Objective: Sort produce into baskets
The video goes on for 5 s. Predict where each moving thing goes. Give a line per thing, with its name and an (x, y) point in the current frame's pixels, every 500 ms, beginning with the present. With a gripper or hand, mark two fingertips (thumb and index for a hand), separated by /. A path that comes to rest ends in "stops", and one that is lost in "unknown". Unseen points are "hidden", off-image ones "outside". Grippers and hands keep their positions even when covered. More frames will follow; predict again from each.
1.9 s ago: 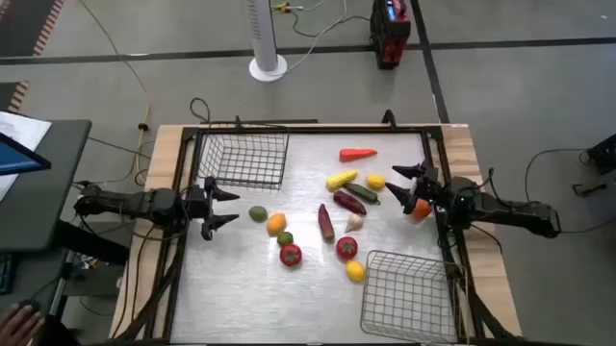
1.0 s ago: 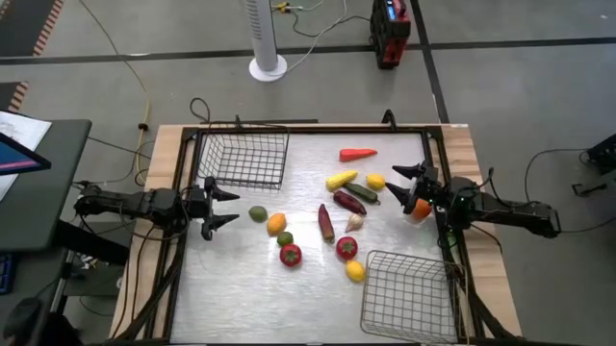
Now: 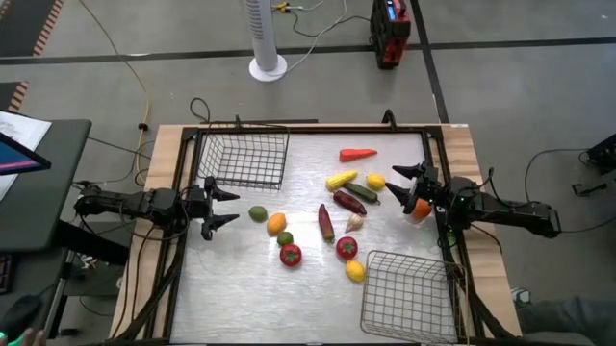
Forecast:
robot's left gripper: (240, 198)/(240, 215) (240, 198)/(240, 215) (240, 198)/(240, 215) (240, 198)/(239, 215) (239, 194)/(239, 210) (239, 194)/(240, 209) (249, 191)/(251, 208) (267, 218)/(269, 236) (272, 209)/(282, 223) (273, 207)/(283, 220) (271, 215)/(280, 227)
robot's right gripper: (385, 183)/(392, 167) (385, 183)/(392, 167) (385, 183)/(392, 167) (385, 183)/(392, 167) (386, 178)/(395, 163) (390, 168)/(402, 156) (392, 175)/(396, 158) (371, 195)/(374, 175) (355, 202)/(359, 180) (355, 209)/(357, 187) (355, 208)/(357, 186)

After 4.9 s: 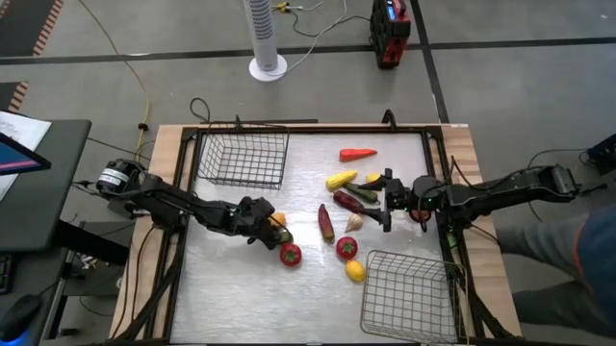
orange mango: (276, 223) (278, 223) (268, 189) (257, 168) (254, 162) (260, 154) (257, 153) stops
robot's left gripper: (272, 215)/(281, 227) (273, 216)/(280, 226) (283, 209)/(287, 218) (240, 161)/(250, 169) (254, 171)/(265, 186) (263, 210)/(267, 227) (258, 206)/(260, 223) (256, 210)/(257, 219) (269, 206)/(270, 213) (263, 204)/(266, 216) (260, 210)/(262, 225)

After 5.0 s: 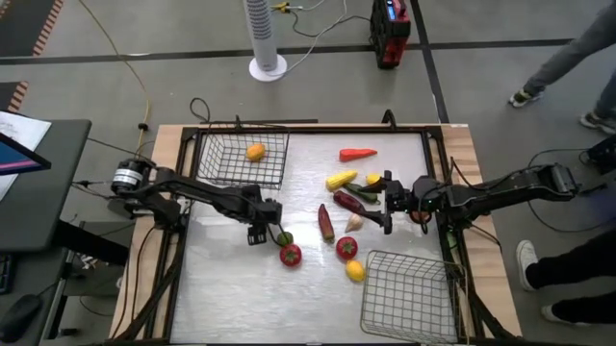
green lime: (285, 239) (285, 239) (285, 239) (285, 239) (285, 239) hidden hidden hidden hidden (263, 187) hidden
red tomato: (291, 255) (291, 255) (291, 255) (291, 255) (285, 257) (260, 266) (236, 269) (222, 267) stops
robot's left gripper: (260, 210)/(262, 225) (263, 211)/(265, 221) (249, 155)/(257, 164) (248, 152)/(260, 167) (287, 214)/(292, 235) (295, 237)/(300, 261) (286, 227)/(294, 250) (284, 228)/(290, 247) (284, 227)/(288, 237) (243, 150)/(254, 159) (238, 147)/(252, 162)

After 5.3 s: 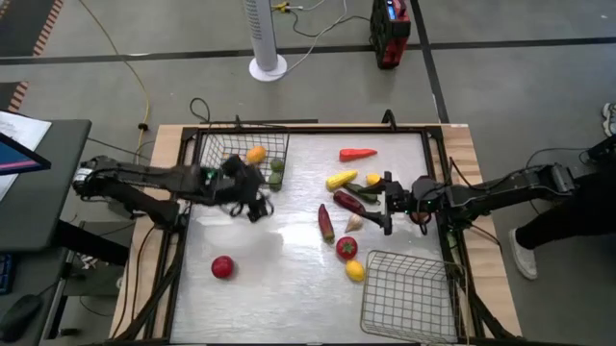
long dark red pepper: (326, 223) (326, 223) (326, 223) (326, 223) (327, 223) (327, 222) (324, 214) (304, 179) (289, 164) (320, 187) (326, 190)
robot's left gripper: (260, 176)/(270, 194) (309, 212)/(310, 229) (327, 217)/(323, 233) (332, 219)/(324, 233) (324, 215)/(315, 228) (330, 218)/(321, 230) (322, 218)/(319, 223) (305, 173)/(304, 182) (289, 165)/(290, 173) (329, 183)/(330, 192) (339, 185)/(339, 195)
robot's right gripper: (356, 213)/(357, 191) (352, 211)/(356, 189) (366, 208)/(369, 187) (366, 210)/(370, 191) (365, 212)/(368, 193) (365, 211)/(367, 192) (365, 210)/(367, 190) (365, 209)/(366, 187) (364, 206)/(367, 185) (356, 208)/(357, 181) (342, 205)/(344, 176)

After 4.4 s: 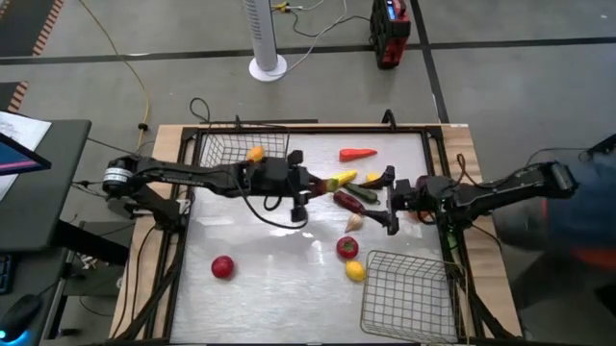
long dark red pepper: (319, 186) (325, 189) (331, 192) (338, 194) (350, 211) (378, 223) (379, 223) (379, 223) (379, 223) (379, 223) (380, 232)
robot's left gripper: (324, 182)/(325, 191) (338, 185)/(339, 194) (339, 191)/(339, 200) (339, 186)/(339, 199) (320, 184)/(321, 206) (318, 199)/(319, 220) (324, 203)/(324, 224) (324, 215)/(323, 236) (316, 211)/(317, 232) (308, 203)/(310, 225) (306, 203)/(308, 224)
robot's right gripper: (358, 210)/(358, 185) (346, 203)/(348, 175) (327, 202)/(330, 175) (326, 197)/(327, 184) (347, 203)/(347, 189) (371, 210)/(372, 200) (388, 212)/(394, 198) (379, 229)/(383, 213) (381, 235)/(383, 218) (379, 225)/(380, 217) (371, 226)/(372, 215)

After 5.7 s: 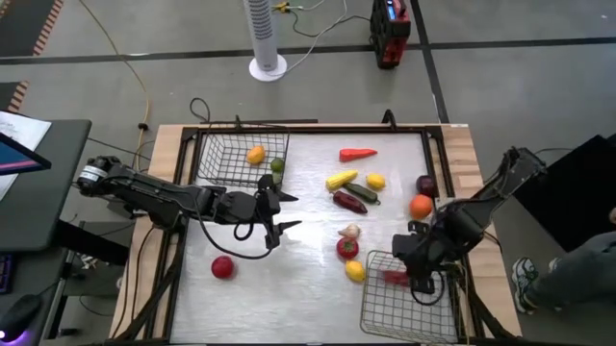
long dark red pepper: (402, 279) (415, 295) (409, 307) stops
green cucumber: (362, 193) (362, 193) (362, 193) (363, 194) (368, 196) (371, 199) (392, 247) (395, 286) stops
hand on the right: (614, 222)/(610, 217) (598, 215)/(591, 212) (597, 205)/(591, 201) outside outside outside (603, 197)/(596, 193) (607, 205)/(602, 201) outside outside outside
robot's left gripper: (298, 199)/(301, 220) (299, 200)/(302, 220) (298, 210)/(301, 230) (297, 215)/(299, 235) (296, 213)/(299, 233) (292, 209)/(295, 229) (290, 203)/(294, 223) (290, 204)/(294, 224) (308, 221)/(310, 240) (327, 231)/(328, 249) (336, 201)/(337, 219)
robot's right gripper: (404, 275)/(405, 258) (373, 210)/(378, 193) (355, 199)/(359, 184) (356, 197)/(359, 183) (361, 200)/(364, 190) (363, 212)/(365, 202) (387, 257)/(387, 245) (400, 271)/(402, 253) (378, 237)/(381, 218) (380, 228)/(384, 211) (372, 210)/(379, 196)

